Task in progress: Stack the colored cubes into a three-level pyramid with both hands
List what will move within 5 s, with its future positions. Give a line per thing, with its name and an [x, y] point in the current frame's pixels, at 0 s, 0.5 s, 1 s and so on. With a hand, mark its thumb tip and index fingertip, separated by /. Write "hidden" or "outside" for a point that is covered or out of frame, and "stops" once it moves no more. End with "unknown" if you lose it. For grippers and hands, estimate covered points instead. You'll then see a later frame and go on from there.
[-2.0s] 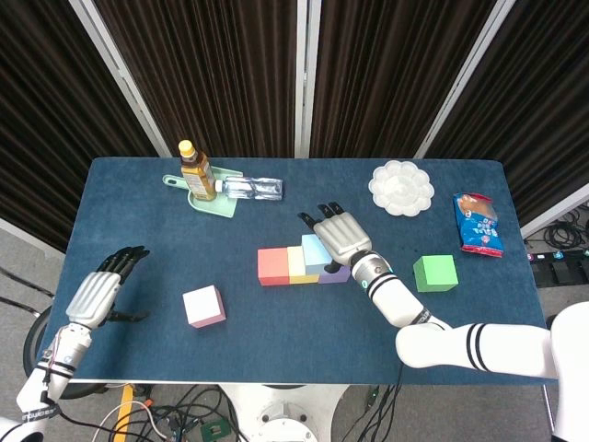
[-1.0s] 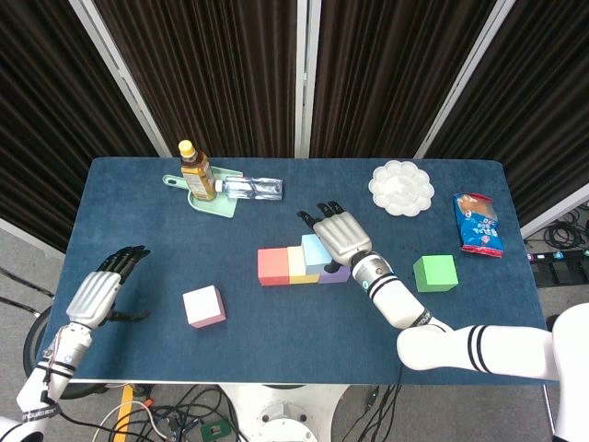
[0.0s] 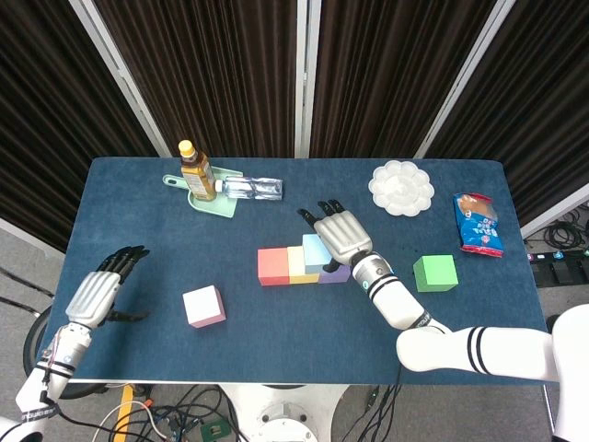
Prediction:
left robot hand: [149, 314]/[149, 250] [148, 315]/[149, 251] [149, 314]/[150, 250] [147, 316]/[150, 251] [147, 316]/[148, 251] [147, 316]/[148, 252] [146, 316]/[147, 252] [146, 316]/[147, 252] [147, 316]/[148, 252] [163, 325]/[169, 263] [193, 335]/[201, 273]
right robot hand: [324, 267]/[298, 210] [321, 268]/[296, 211] [322, 268]/[298, 210] [323, 267]/[299, 209] [321, 268]/[298, 210] [320, 268]/[296, 210] [319, 269]/[296, 211] [321, 270]/[297, 212] [322, 271]/[298, 213] [342, 261]/[322, 195] [372, 252]/[361, 181]

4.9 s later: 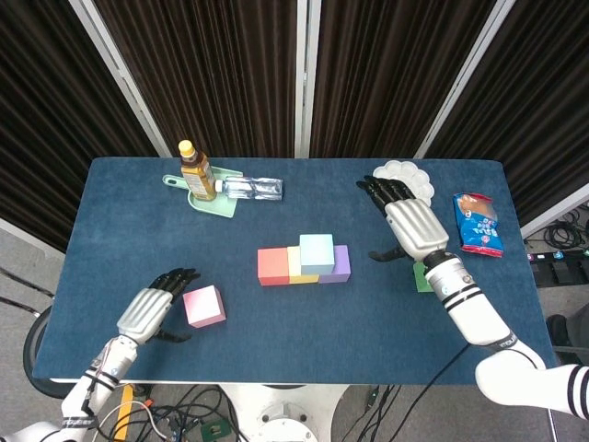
pink cube: [204, 307] [204, 307] [206, 303] [198, 289] [236, 271] [268, 263] [269, 257] [276, 256] stops
left robot hand: [190, 337]/[200, 274] [204, 327]/[205, 268] [206, 323]/[205, 265] [199, 308]/[198, 250] [233, 290]/[245, 228] [265, 281]/[280, 224] [268, 272]/[279, 216] [275, 272]/[286, 216] stops
right robot hand: [369, 253]/[357, 182] [383, 249]/[375, 177] [387, 249]/[381, 175] [407, 245]/[408, 170] [441, 264]/[445, 190] [433, 272]/[433, 197] [429, 275]/[427, 201] [432, 273]/[432, 197] [436, 273]/[436, 198] stops

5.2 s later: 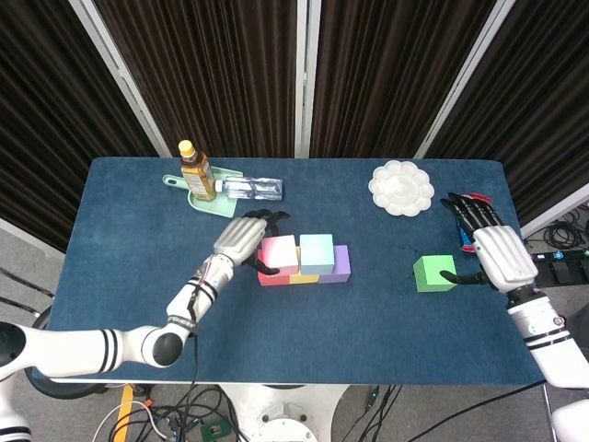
left robot hand: [279, 271]/[290, 215] [280, 271]/[291, 216] [281, 270]/[292, 215] [281, 270]/[292, 215] [281, 271]/[293, 216] [282, 271]/[293, 216] [283, 271]/[295, 216] [283, 271]/[295, 216] [283, 271]/[295, 216] [279, 274]/[293, 218] [249, 276]/[259, 216]

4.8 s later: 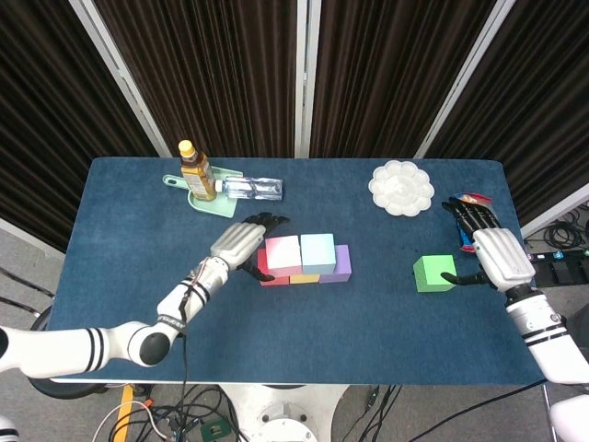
left robot hand: [274, 278]/[289, 220] [211, 273]/[214, 211] [199, 274]/[196, 213] [229, 274]/[225, 217] [244, 273]/[239, 217] [253, 273]/[249, 218] [259, 274]/[256, 218] [262, 274]/[259, 219] [262, 274]/[258, 219] [228, 257]/[224, 199] [181, 253]/[173, 193]
right robot hand: [441, 274]/[442, 203] [445, 275]/[441, 207] [445, 272]/[442, 203] [450, 271]/[450, 203] [453, 271]/[453, 204] [455, 273]/[456, 205] [457, 275]/[459, 207] [459, 276]/[460, 209] [459, 278]/[460, 211] [463, 284]/[456, 220] [452, 291]/[438, 232]

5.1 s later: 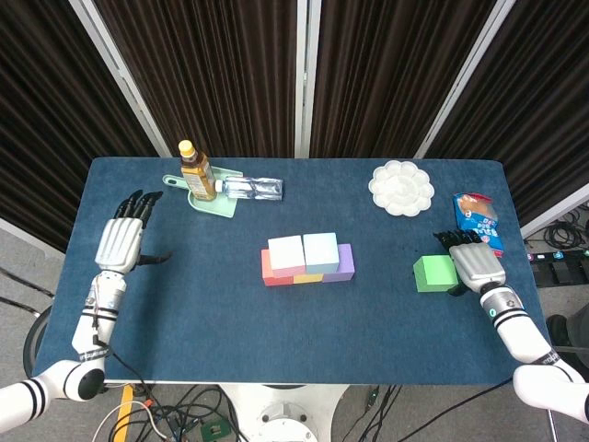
green cube: [435, 274] [431, 270] [395, 249] [333, 236] [311, 242] [306, 242] [305, 242] [302, 241] stops
left robot hand: [171, 253]/[163, 192] [160, 263]/[150, 200] [142, 272]/[131, 208] [129, 280]/[116, 216] [124, 283]/[111, 218] [125, 282]/[111, 218] [124, 283]/[110, 218] stops
right robot hand: [449, 292]/[433, 234] [435, 286]/[422, 226] [404, 268]/[385, 201] [345, 254]/[311, 187] [321, 259]/[287, 197] [315, 258]/[285, 195] [312, 257]/[285, 192] [308, 256]/[283, 190] [304, 256]/[280, 190] stops

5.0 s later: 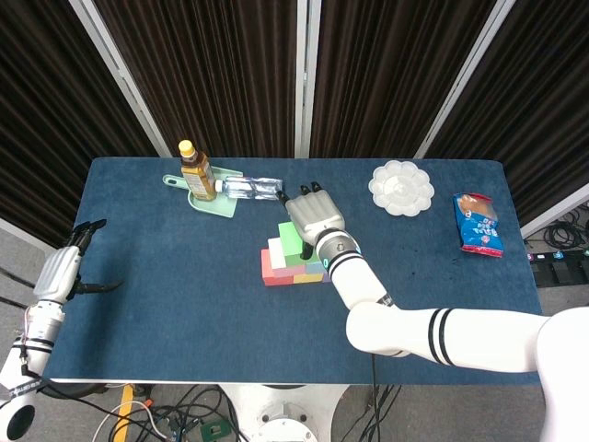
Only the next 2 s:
left robot hand: [121, 283]/[106, 220] [123, 283]/[109, 219] [126, 283]/[113, 219] [118, 283]/[112, 220] [98, 303]/[92, 240]
right robot hand: [303, 257]/[278, 192] [302, 262]/[277, 197] [310, 263]/[285, 198] [389, 249]/[369, 176] [487, 305]/[497, 235]

